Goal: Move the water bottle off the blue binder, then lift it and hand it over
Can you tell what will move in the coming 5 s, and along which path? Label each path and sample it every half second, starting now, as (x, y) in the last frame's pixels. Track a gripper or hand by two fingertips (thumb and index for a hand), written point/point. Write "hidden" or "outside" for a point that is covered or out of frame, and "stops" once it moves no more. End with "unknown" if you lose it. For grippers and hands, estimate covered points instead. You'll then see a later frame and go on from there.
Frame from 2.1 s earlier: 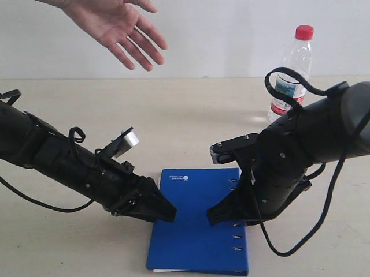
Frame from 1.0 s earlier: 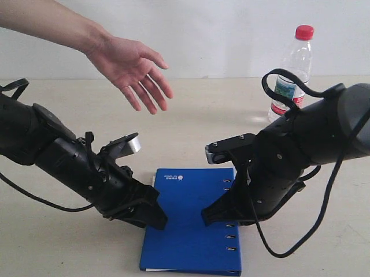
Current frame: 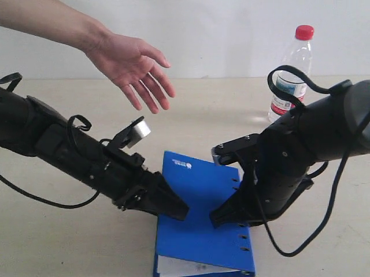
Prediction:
blue binder: (202, 215) (189, 213) (188, 214) (191, 207) (191, 181) (189, 188) (185, 218) (187, 226) (192, 219) (208, 202) (231, 179)
human hand: (169, 66)/(173, 95) (162, 58)/(167, 88) (161, 55)/(166, 85) (166, 61)/(172, 91) (163, 57)/(169, 89) (161, 57)/(168, 89) (160, 58)/(167, 90) (161, 61)/(168, 93) (163, 66)/(170, 98) (162, 72)/(168, 103) (158, 79)/(164, 108)
robot's left gripper: (176, 215)/(191, 216) (172, 214)/(190, 214) (178, 208)/(195, 205) (190, 208)/(192, 207) (190, 173)/(192, 173) (190, 181)/(192, 182) (176, 220)/(177, 221) (166, 245)/(177, 253) (167, 248)/(169, 250) (225, 180)/(227, 180) (228, 166)/(230, 166)
robot's right gripper: (249, 224)/(249, 224) (238, 222)/(238, 222) (237, 219)/(237, 219) (238, 179)/(239, 178) (322, 116)/(332, 114) (272, 153)/(302, 156) (260, 189)/(310, 194) (256, 250)/(292, 257) (256, 244)/(293, 251) (258, 229)/(294, 234) (264, 207)/(301, 214)

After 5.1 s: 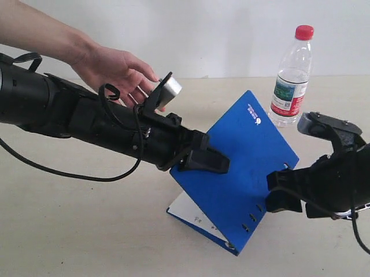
blue binder: (234, 176) (235, 192) (228, 210) (223, 207) (202, 178) (181, 183) (174, 187) (175, 186) (175, 181) stops
human hand: (157, 80)/(163, 109) (159, 78)/(165, 107) (157, 66)/(164, 98) (152, 52)/(159, 84) (155, 56)/(161, 88) (154, 46)/(161, 79) (151, 42)/(159, 74) (149, 42)/(157, 74) (148, 42)/(156, 74) (147, 40)/(155, 72) (146, 38)/(155, 70)
robot's left gripper: (228, 167)/(230, 166) (229, 171)/(231, 170) (198, 135)/(199, 134) (159, 189)/(161, 189) (165, 194)/(166, 194) (126, 171)/(144, 164) (138, 186)/(155, 178) (143, 188)/(158, 182) (166, 176)/(176, 166) (163, 179)/(164, 178) (166, 184)/(169, 182)
robot's right gripper: (267, 206)/(303, 212) (359, 181)/(365, 187) (294, 176)/(296, 180) (268, 235)/(272, 238) (235, 173)/(239, 175) (216, 194)/(221, 195) (217, 195)/(221, 196) (219, 194)/(223, 196) (218, 195)/(222, 196) (217, 195)/(221, 196) (216, 199)/(220, 200)

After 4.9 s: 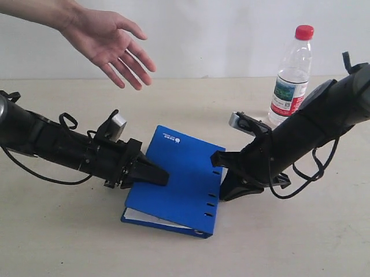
blue binder: (176, 182) (163, 177) (162, 165) (161, 145) (161, 146) (161, 147) (159, 147) (170, 142) (175, 93) (173, 79) (172, 76)
human hand: (146, 38)/(154, 70) (147, 39)/(156, 71) (146, 38)/(155, 70) (146, 36)/(155, 69) (145, 41)/(153, 72) (143, 46)/(151, 75) (145, 40)/(152, 71) (146, 37)/(154, 68) (135, 44)/(141, 71) (135, 49)/(140, 59) (136, 48)/(139, 48)
robot's left gripper: (166, 184)/(169, 182) (154, 171)/(154, 170) (155, 162)/(156, 161) (154, 142)/(155, 140) (154, 142)/(155, 141) (154, 142)/(155, 141) (150, 148)/(154, 141) (114, 128)/(114, 127) (103, 116)/(104, 115) (97, 129)/(98, 129) (97, 136)/(98, 136)
robot's right gripper: (217, 196)/(221, 197) (201, 188)/(238, 200) (198, 184)/(234, 195) (189, 161)/(222, 174) (179, 136)/(207, 159) (164, 131)/(188, 154) (161, 144)/(176, 156) (184, 141)/(191, 150) (181, 77)/(186, 85) (180, 72)/(185, 79) (180, 71)/(185, 77)

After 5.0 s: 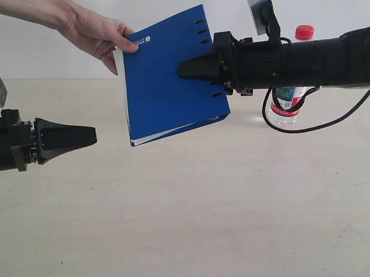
blue binder: (172, 76) (164, 82) (163, 77) (162, 80) (160, 82) (162, 85) (166, 86) (166, 90) (165, 84) stops
human hand: (136, 48)/(139, 48) (129, 52)/(134, 47) (128, 47)/(131, 42) (126, 49)/(129, 43) (125, 51)/(128, 45) (126, 53)/(129, 46) (131, 52)/(133, 45) (127, 55)/(129, 48) (121, 50)/(122, 43) (121, 54)/(120, 46) (123, 53)/(122, 46)
robot's left gripper: (97, 136)/(98, 136) (97, 135)/(97, 135) (55, 116)/(56, 116) outside outside outside outside outside outside outside outside
robot's right gripper: (180, 71)/(185, 77) (193, 93)/(228, 100) (251, 25)/(252, 25) outside outside outside outside outside outside stops

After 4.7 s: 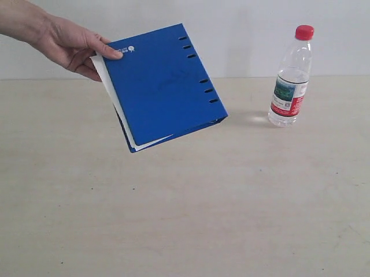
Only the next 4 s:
blue binder: (162, 88) (166, 83) (168, 80) (165, 88) (164, 97) (164, 95) (164, 100) (164, 111) (165, 119)
human hand: (121, 56)/(120, 48) (124, 51)/(123, 45) (126, 49)/(125, 43) (125, 56)/(123, 49) (124, 64)/(122, 56) (124, 62)/(122, 56) (125, 67)/(122, 61) (126, 77)/(123, 70) (127, 84)/(124, 77)

